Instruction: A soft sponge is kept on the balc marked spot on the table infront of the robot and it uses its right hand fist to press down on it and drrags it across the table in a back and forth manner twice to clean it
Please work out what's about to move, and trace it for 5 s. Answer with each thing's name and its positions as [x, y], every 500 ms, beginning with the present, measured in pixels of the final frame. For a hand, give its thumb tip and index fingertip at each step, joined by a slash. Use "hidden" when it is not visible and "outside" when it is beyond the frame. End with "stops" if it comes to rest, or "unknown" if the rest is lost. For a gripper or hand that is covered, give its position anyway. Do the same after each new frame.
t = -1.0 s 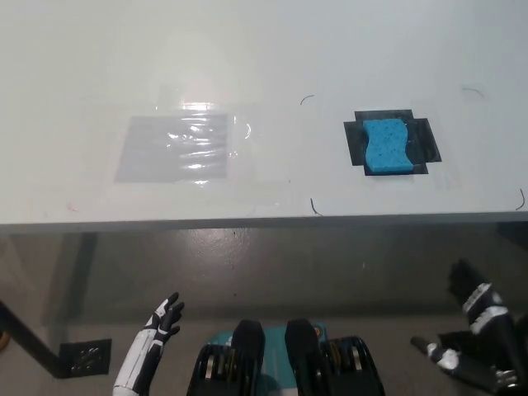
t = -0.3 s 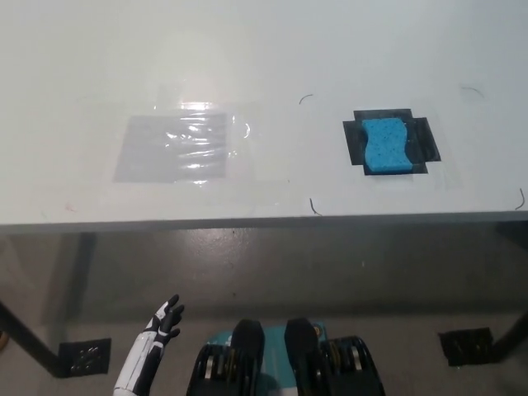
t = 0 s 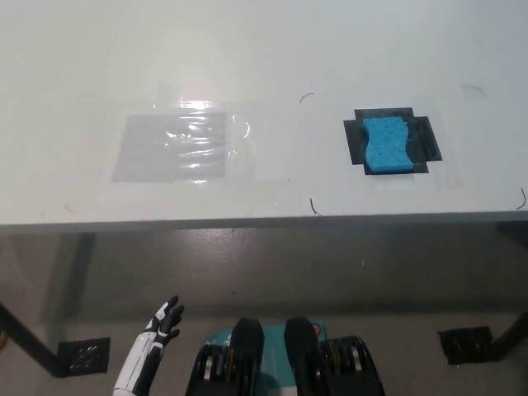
blue sponge: [389, 146] [389, 146] [389, 146] [396, 148] [385, 149] [267, 172] [259, 176] [390, 153] [516, 162] [520, 163] [384, 153]
left robot hand: [182, 307]/[176, 296] [182, 308]/[177, 297] [185, 309]/[179, 298] [191, 314]/[187, 303] stops
right robot hand: outside outside [332, 87]/[379, 73] [342, 125]/[363, 113] [332, 125]/[371, 116] [208, 165]/[249, 140] [205, 167]/[244, 140] [379, 134]/[412, 116] [507, 133]/[526, 120] [516, 134]/[526, 120] [385, 130]/[412, 120]

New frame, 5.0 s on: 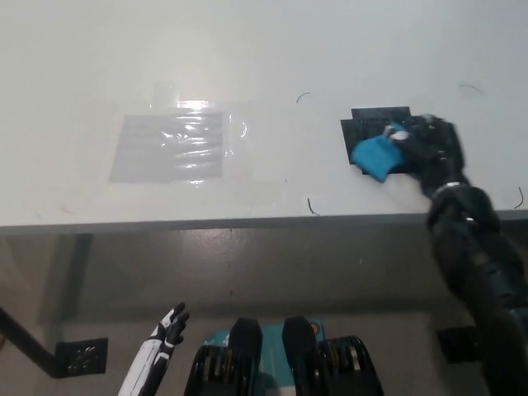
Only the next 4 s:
blue sponge: [384, 153] [348, 158] [365, 156] stops
left robot hand: [187, 314]/[183, 304] [187, 325]/[182, 315] [186, 328]/[182, 318] [187, 332]/[182, 322] [187, 332]/[183, 322] [186, 327]/[182, 317] [190, 303]/[186, 293] [191, 300]/[187, 289] [191, 299]/[187, 289]
right robot hand: [385, 130]/[412, 120] [332, 132]/[377, 123] [385, 130]/[417, 106] [407, 97]/[436, 68] [422, 187]/[486, 125] [393, 370]/[442, 296] [384, 344]/[427, 272] [385, 349]/[427, 276] [384, 351]/[424, 276]

